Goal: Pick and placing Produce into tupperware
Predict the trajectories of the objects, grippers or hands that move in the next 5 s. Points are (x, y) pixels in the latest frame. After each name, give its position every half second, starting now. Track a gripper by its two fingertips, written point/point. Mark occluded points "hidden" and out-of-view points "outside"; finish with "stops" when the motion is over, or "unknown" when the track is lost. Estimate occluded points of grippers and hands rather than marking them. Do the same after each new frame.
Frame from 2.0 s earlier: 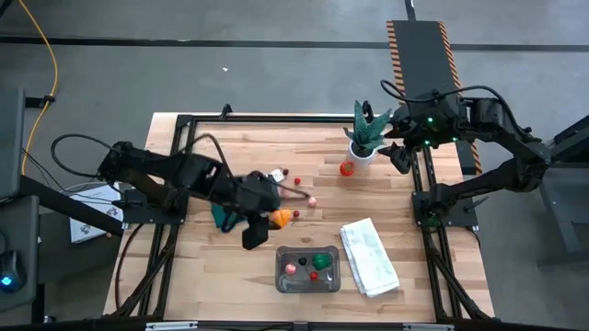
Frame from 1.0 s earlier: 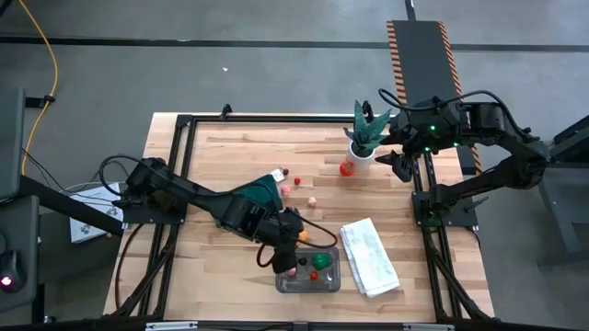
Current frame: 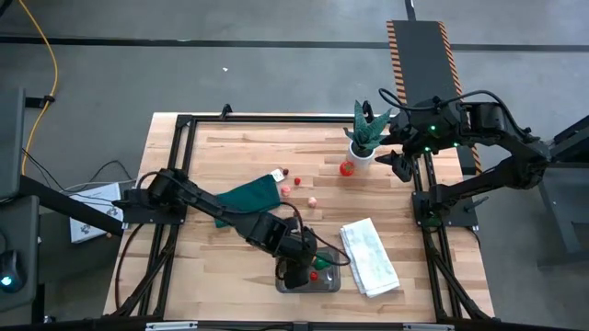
robot's left gripper: (303, 253)/(305, 266) (304, 257)/(306, 270) (305, 258)/(307, 271) (303, 261)/(305, 273) (303, 264)/(305, 276) (303, 263)/(305, 276) (304, 262)/(306, 279) (307, 257)/(308, 270) (298, 233)/(299, 245) (288, 201)/(289, 213) (274, 157)/(277, 169)
robot's right gripper: (375, 160)/(380, 145) (375, 159)/(379, 144) (375, 159)/(379, 144) (374, 159)/(378, 144) (373, 158)/(378, 144) (373, 158)/(378, 143) (373, 158)/(378, 143) (374, 158)/(378, 143) (374, 159)/(377, 143) (374, 159)/(377, 144) (364, 161)/(367, 145)

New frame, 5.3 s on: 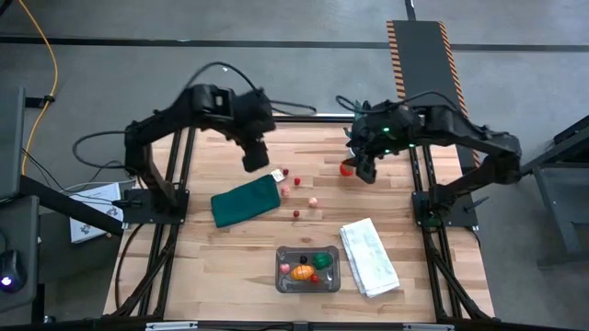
robot's left gripper: (262, 138)/(265, 150) (241, 118)/(245, 130) (224, 127)/(228, 138) (230, 152)/(232, 162) (240, 161)/(242, 170) stops
robot's right gripper: (344, 163)/(347, 147) (324, 184)/(328, 171) (319, 194)/(324, 182) (313, 205)/(318, 194) (312, 207)/(316, 195) (313, 209)/(317, 198) (311, 210)/(315, 198) (310, 210)/(314, 199) (311, 208)/(313, 201) (311, 208)/(313, 201) (299, 190)/(302, 183)

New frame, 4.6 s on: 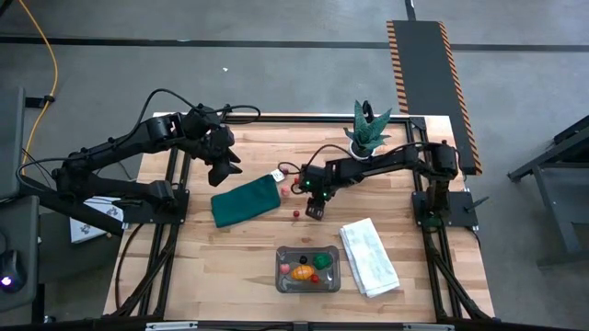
robot's left gripper: (240, 162)/(241, 171) (240, 162)/(241, 171) (238, 164)/(239, 173) (232, 174)/(233, 182) stops
robot's right gripper: (310, 206)/(312, 199) (298, 189)/(300, 182) (308, 197)/(308, 189) (316, 226)/(314, 219) (315, 258)/(312, 250) (314, 268)/(313, 258) (313, 271)/(314, 261) (311, 272)/(312, 262) (306, 274)/(308, 265) (305, 276)/(308, 262) (298, 257)/(299, 243)

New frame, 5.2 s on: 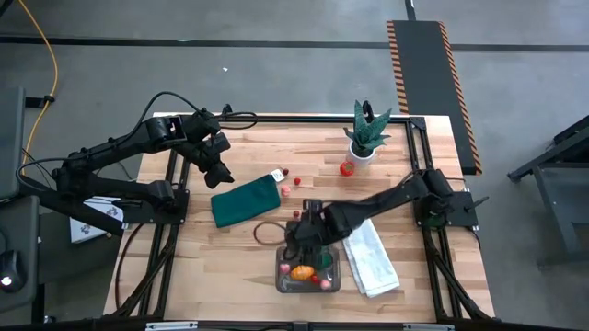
robot's left gripper: (230, 174)/(233, 181) (230, 174)/(233, 181) (240, 164)/(242, 171) (243, 160)/(246, 168) stops
robot's right gripper: (302, 242)/(303, 228) (307, 204)/(309, 191) (338, 191)/(338, 179) (318, 178)/(324, 168) (324, 178)/(335, 172) (329, 164)/(342, 162) (327, 167)/(339, 167) (332, 172)/(344, 173) (334, 172)/(346, 172) (334, 175)/(346, 176) (332, 177)/(344, 177)

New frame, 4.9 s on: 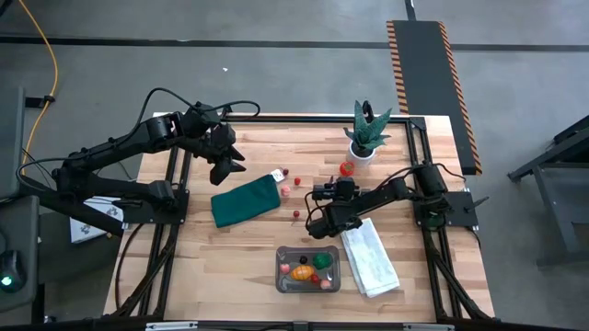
robot's right gripper: (332, 176)/(344, 177) (328, 178)/(340, 178) (331, 179)/(343, 180) (337, 186)/(348, 187) (335, 183)/(347, 185) (335, 181)/(347, 183) (329, 182)/(341, 187) (334, 181)/(346, 185) (336, 188)/(348, 192) stops

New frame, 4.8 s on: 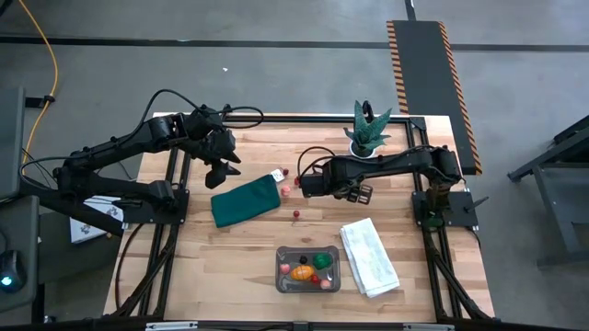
robot's right gripper: (334, 189)/(347, 193) (330, 182)/(346, 187) (331, 169)/(348, 173) (334, 174)/(349, 181) (337, 171)/(352, 178) (337, 170)/(351, 178) (338, 167)/(352, 175) (336, 171)/(351, 179) (339, 166)/(355, 174) stops

